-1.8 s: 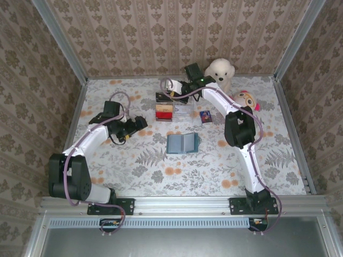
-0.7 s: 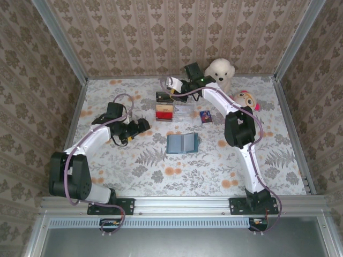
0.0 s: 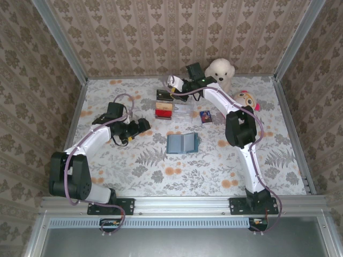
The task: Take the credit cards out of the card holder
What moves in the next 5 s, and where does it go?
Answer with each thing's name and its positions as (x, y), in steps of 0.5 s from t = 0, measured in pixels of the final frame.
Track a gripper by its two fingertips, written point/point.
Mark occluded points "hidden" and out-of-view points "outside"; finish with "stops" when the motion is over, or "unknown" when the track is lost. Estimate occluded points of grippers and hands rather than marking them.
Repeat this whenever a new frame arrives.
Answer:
robot's left gripper: (134, 137)/(148, 129) (134, 137)/(148, 129) (135, 137)/(149, 129) (141, 136)/(157, 130) (158, 140)/(168, 137) (169, 141)/(173, 139) (170, 143)/(175, 142) (170, 144)/(174, 143) (173, 143)/(176, 143) (175, 142)/(177, 141) (183, 137)/(188, 136)
robot's right gripper: (172, 94)/(172, 93) (172, 92)/(172, 90) (171, 93)/(172, 89) (179, 94)/(185, 89) (190, 122)/(199, 122) (182, 139)/(188, 140) (183, 143)/(189, 144) (185, 146)/(190, 147) (185, 146)/(190, 147) (186, 146)/(189, 147) (192, 135)/(197, 138)

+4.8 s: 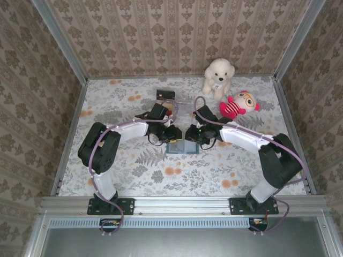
robot's left gripper: (178, 140)/(182, 139) (187, 140)/(192, 139) (186, 142)/(189, 141) (180, 136)/(183, 135) (169, 142)/(175, 139) (170, 145)/(175, 143) (169, 144)/(174, 143) (170, 143)/(174, 142) (171, 144)/(174, 143) (176, 143)/(177, 142) (179, 141)/(182, 140)
robot's right gripper: (187, 138)/(192, 140) (197, 137)/(202, 139) (197, 137)/(200, 139) (189, 140)/(190, 141) (187, 144)/(189, 144) stops

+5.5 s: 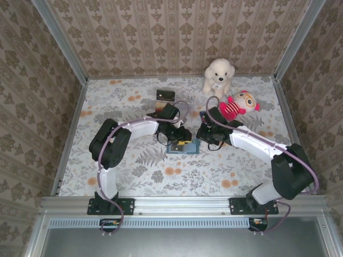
robot's left gripper: (187, 143)/(191, 141) (188, 144)/(195, 142) (181, 138)/(188, 135) (166, 139)/(170, 137) (171, 140)/(174, 139) (170, 142)/(173, 141) stops
robot's right gripper: (199, 136)/(202, 137) (202, 136)/(206, 138) (199, 134)/(203, 136) (181, 141)/(183, 142) (181, 142)/(182, 142) (182, 142)/(184, 142) (182, 143)/(184, 143) (181, 143)/(183, 144) (182, 143)/(182, 143) (183, 144)/(183, 144) (180, 144)/(182, 145)

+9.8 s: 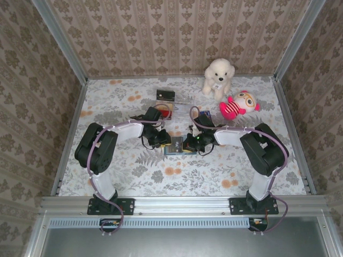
black VIP card: (177, 145) (178, 145) (178, 145) (177, 145) (181, 141) (183, 132) (177, 122) (167, 110) (166, 102) (166, 97) (165, 95)
robot's left gripper: (166, 145)/(169, 144) (165, 142)/(168, 141) (171, 144)/(172, 144) (170, 146)/(172, 146) (170, 146)/(172, 145) (161, 135)/(169, 132) (162, 120)/(168, 114) (163, 106)/(164, 104) (165, 97)/(165, 97) (163, 91)/(163, 91) (157, 92)/(158, 90)
robot's right gripper: (183, 149)/(183, 149) (182, 148)/(186, 150) (183, 146)/(186, 147) (182, 146)/(184, 147) (188, 143)/(188, 143) (188, 135)/(188, 135) (182, 120)/(182, 121) (172, 112)/(172, 112) (168, 106)/(170, 110) (169, 99)/(169, 100) (168, 98)/(168, 98)

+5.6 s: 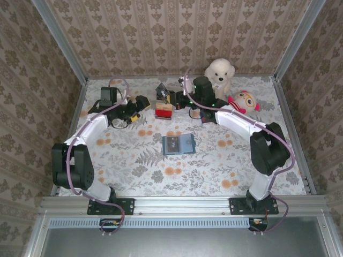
robot's left gripper: (140, 115)/(150, 105) (134, 118)/(146, 109) (135, 121)/(146, 111) (135, 122)/(147, 113) (138, 122)/(150, 113) (139, 123)/(150, 114) (139, 124)/(151, 115) (139, 124)/(151, 115) (140, 126)/(152, 118) (148, 131)/(160, 125) (162, 136)/(169, 133)
robot's right gripper: (169, 97)/(169, 97) (172, 94)/(172, 94) (171, 93)/(171, 93) (171, 93)/(171, 93) (171, 94)/(171, 94) (172, 91)/(172, 91) (172, 95)/(172, 95) (172, 95)/(172, 93) (172, 96)/(174, 90) (177, 96)/(186, 92) (184, 135)/(192, 136)

